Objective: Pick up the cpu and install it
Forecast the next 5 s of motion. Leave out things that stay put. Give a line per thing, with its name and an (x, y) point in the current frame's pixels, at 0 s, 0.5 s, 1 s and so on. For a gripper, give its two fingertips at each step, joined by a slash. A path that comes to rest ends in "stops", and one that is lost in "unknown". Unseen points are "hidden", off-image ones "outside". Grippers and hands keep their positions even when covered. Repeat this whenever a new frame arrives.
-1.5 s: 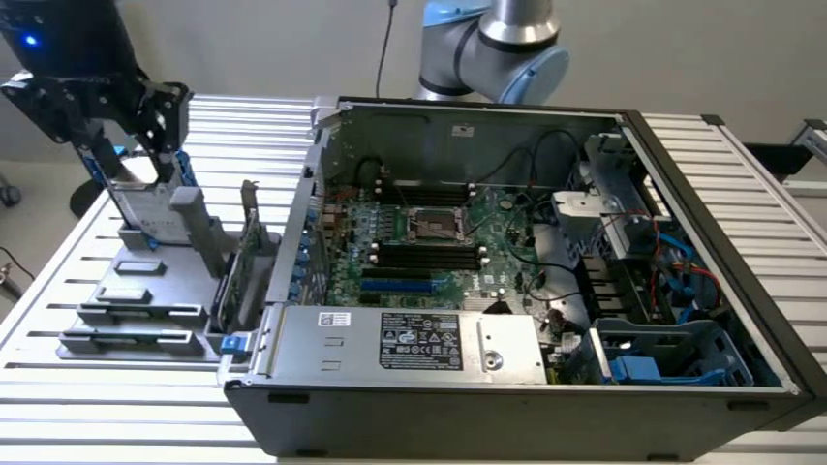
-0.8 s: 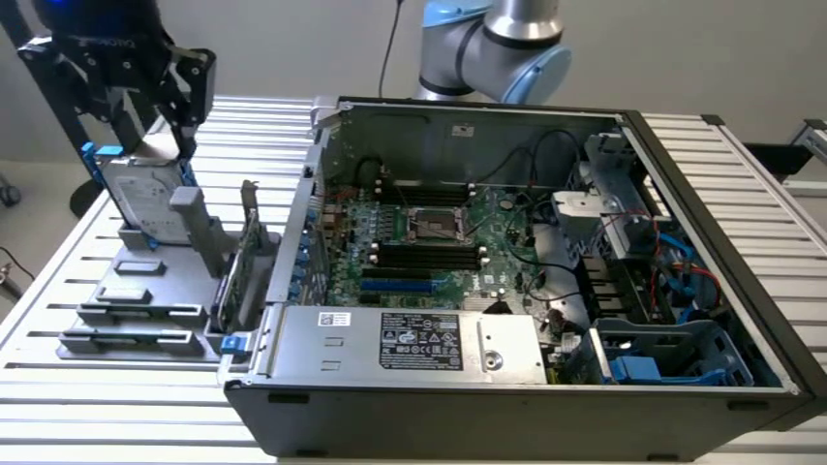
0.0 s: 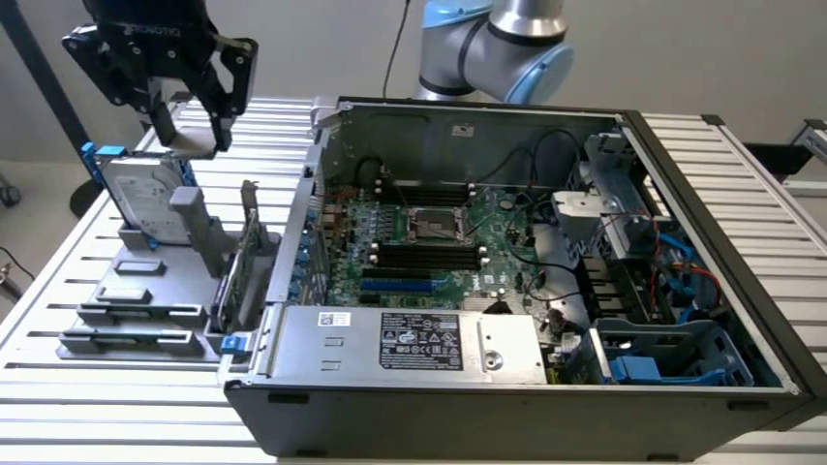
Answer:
square silver CPU chip: (194, 143) (219, 141) (244, 138) (270, 136) (295, 135) (320, 133) (343, 135) (365, 137) (387, 139) (410, 141) (423, 144)
gripper: (229, 146)/(181, 142) (254, 145)/(206, 141) (278, 143)/(231, 139) (303, 141)/(257, 137) (326, 140)/(281, 136) (349, 140)/(305, 136) (372, 141)/(329, 138) (393, 144)/(352, 140) (413, 146)/(373, 142) (432, 147)/(394, 144) (448, 150)/(411, 147)

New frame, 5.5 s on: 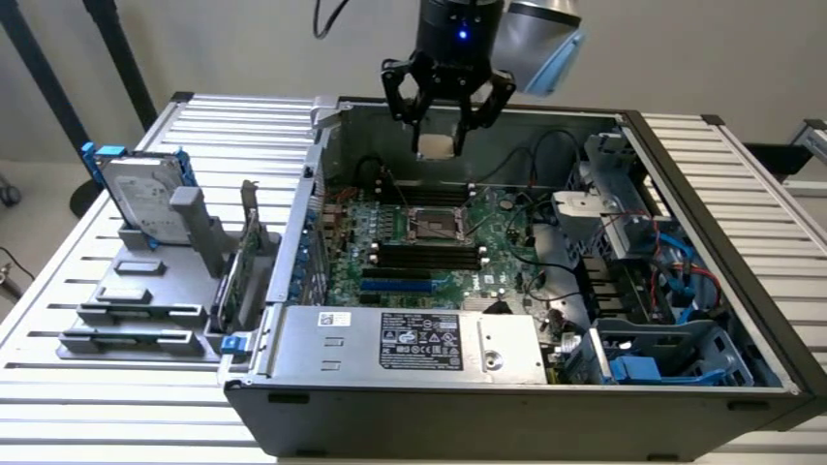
square silver CPU chip: (435, 147) (438, 152) (440, 156) (442, 160) (442, 165) (442, 170) (442, 176) stops
gripper: (453, 153)/(417, 151) (456, 158)/(420, 155) (457, 162)/(422, 159) (458, 167)/(423, 164) (458, 172)/(424, 169) (458, 177)/(424, 174) (458, 182)/(425, 180) stops

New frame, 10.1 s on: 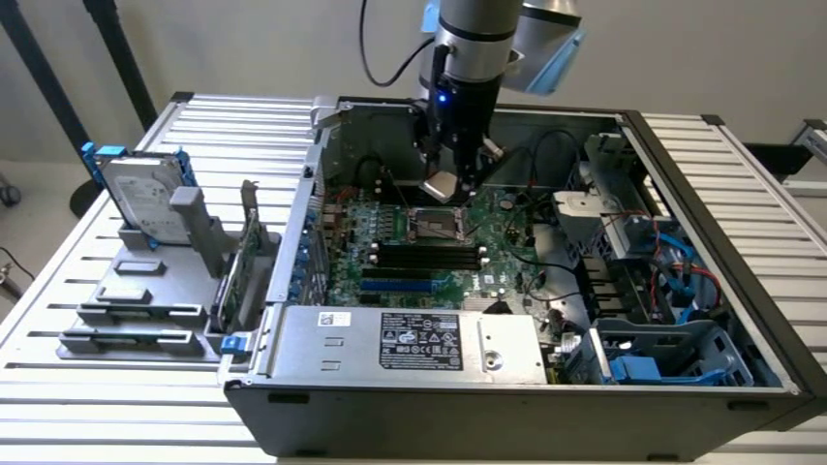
gripper: (456, 198)/(431, 181) (456, 200)/(432, 181) (455, 201)/(434, 182) (454, 203)/(435, 183) (454, 204)/(437, 183) (453, 206)/(438, 184) (452, 207)/(439, 185) (451, 209)/(441, 186) stops

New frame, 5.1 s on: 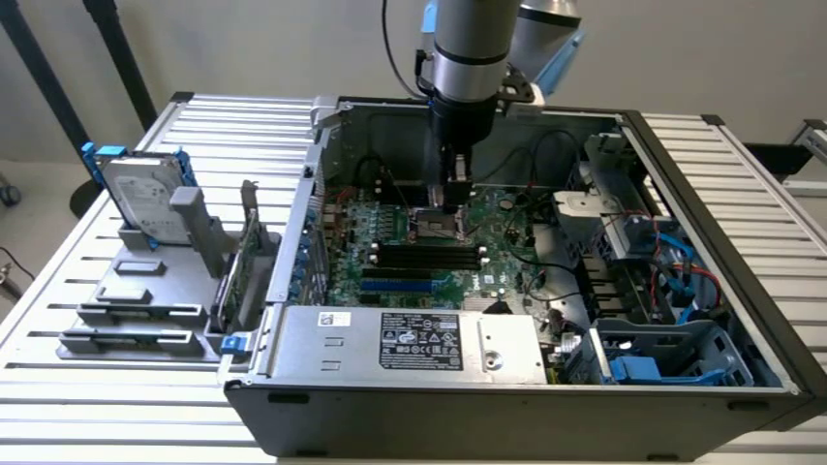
square silver CPU chip: (443, 195) (441, 196) (439, 198) (437, 202) (436, 206) (434, 211) (435, 214) stops
gripper: (449, 213)/(446, 190) (447, 214)/(446, 191) (437, 214)/(437, 191) (435, 217)/(435, 194) (434, 222)/(434, 199) (434, 227)/(434, 204) (436, 230)/(435, 207) stops

